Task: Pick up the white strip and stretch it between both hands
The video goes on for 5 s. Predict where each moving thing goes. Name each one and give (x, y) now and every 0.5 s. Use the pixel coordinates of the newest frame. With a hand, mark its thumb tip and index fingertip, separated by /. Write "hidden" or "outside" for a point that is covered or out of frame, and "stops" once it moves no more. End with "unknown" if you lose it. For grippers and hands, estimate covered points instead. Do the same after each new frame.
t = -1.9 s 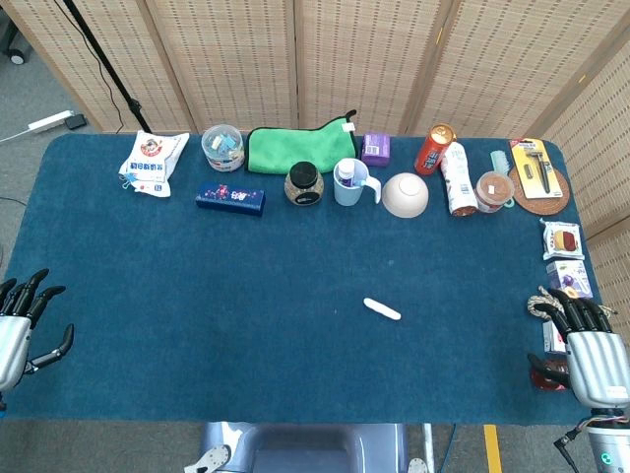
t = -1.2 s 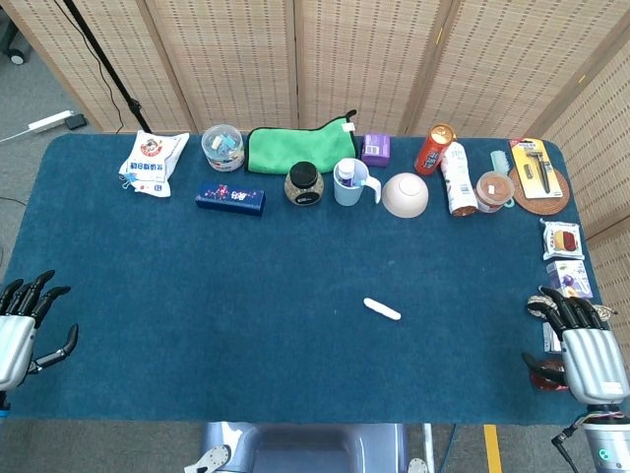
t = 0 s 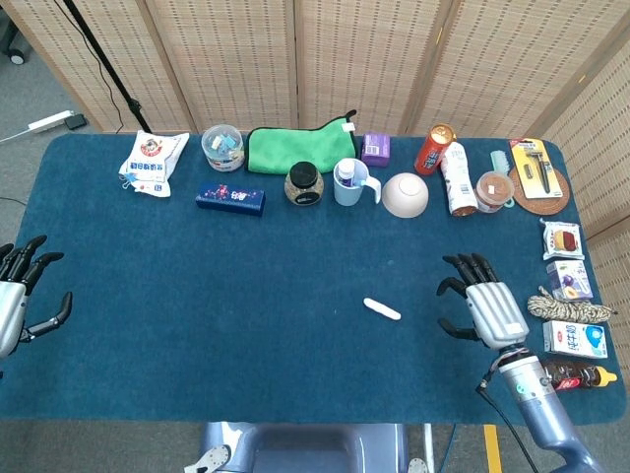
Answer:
left robot hand: (69, 293)/(63, 255) (69, 287)/(62, 249) (61, 287)/(54, 251) (56, 290)/(48, 252) (53, 292)/(45, 254) (51, 293)/(44, 256) (52, 293)/(45, 257) (51, 294)/(43, 257) (47, 294)/(39, 257) (51, 296)/(43, 258) (106, 296)/(104, 268)
right robot hand: (440, 320)/(438, 294) (395, 319)/(390, 297) (389, 319)/(383, 299) (387, 319)/(383, 303) (388, 319)/(385, 304) (389, 318)/(387, 305) (391, 313)/(390, 301) (392, 311)/(391, 301) (392, 312)/(390, 302) (391, 310)/(390, 302) (388, 306)/(387, 298)

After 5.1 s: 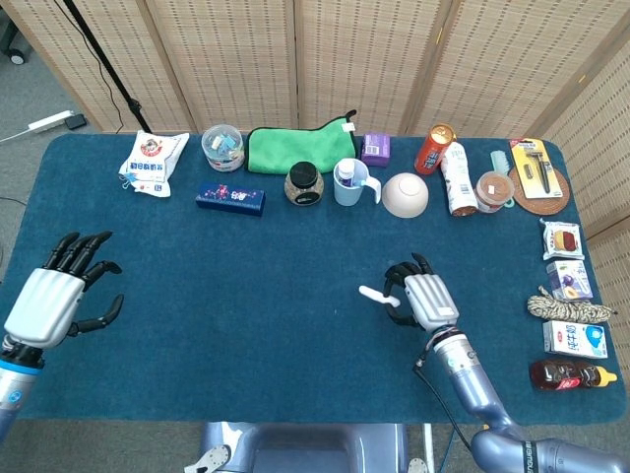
white putty strip: (379, 297) (364, 296) (354, 302) (345, 303) (338, 303) (334, 305) stops
left robot hand: (121, 296)/(120, 271) (183, 298)/(184, 278) (225, 296)/(225, 285) (255, 297)/(261, 282) (283, 302)/(295, 283) (301, 308)/(312, 289) (310, 310)/(319, 295) (315, 311)/(321, 299) (316, 309)/(320, 300) (317, 304)/(322, 298) (318, 303)/(323, 297)
right robot hand: (388, 305)/(386, 297) (374, 305)/(372, 296) (364, 309)/(362, 301) (355, 311)/(353, 302) (349, 311)/(347, 302) (345, 313)/(343, 304) (342, 315)/(340, 306) (340, 318)/(337, 309) (339, 319)/(337, 310) (341, 319)/(338, 310) (344, 316)/(342, 308)

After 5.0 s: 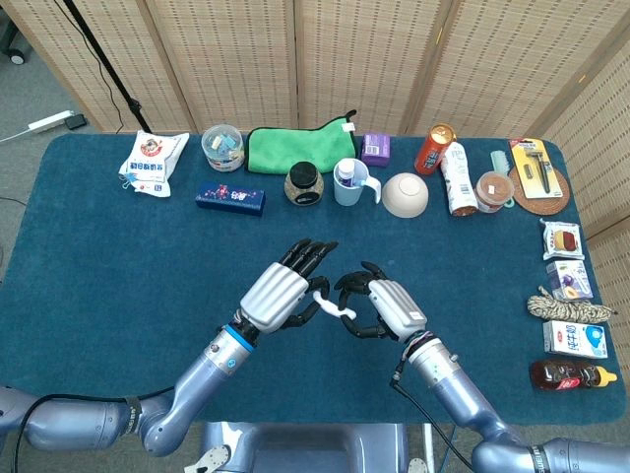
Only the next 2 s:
white putty strip: (333, 307) (330, 302) (317, 288) (294, 281) (280, 281)
left robot hand: (318, 304)/(324, 298) (312, 300)/(318, 294) (286, 279)/(292, 274) (260, 265)/(267, 261) (252, 263)/(259, 259)
right robot hand: (344, 316)/(342, 308) (351, 310)/(349, 304) (378, 301)/(372, 299) (388, 300)/(382, 298) (392, 298)/(385, 296)

